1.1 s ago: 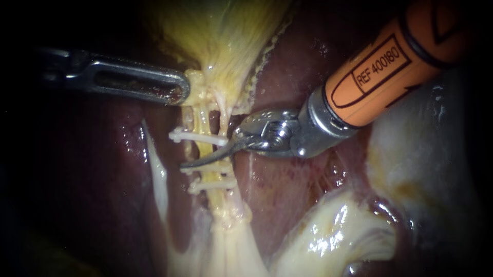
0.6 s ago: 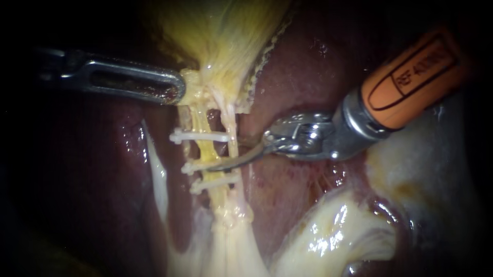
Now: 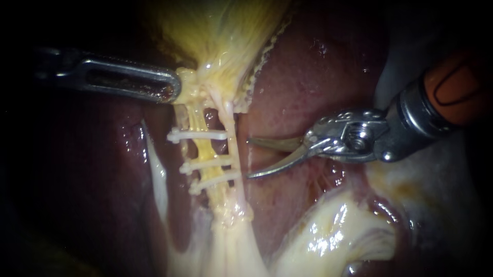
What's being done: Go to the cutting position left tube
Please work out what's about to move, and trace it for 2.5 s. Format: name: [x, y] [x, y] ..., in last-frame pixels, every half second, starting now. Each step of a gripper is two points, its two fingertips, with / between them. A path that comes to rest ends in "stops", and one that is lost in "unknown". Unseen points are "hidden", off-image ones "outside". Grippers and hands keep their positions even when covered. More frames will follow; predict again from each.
yellow tube with white clips: [206, 155] [206, 155] [205, 155] [198, 157] [187, 159] [185, 157]
right gripper: [248, 176]/[248, 140] [221, 182]/[224, 146] [210, 172]/[213, 141] [180, 173]/[183, 141] [145, 179]/[146, 148] [139, 176]/[136, 144]

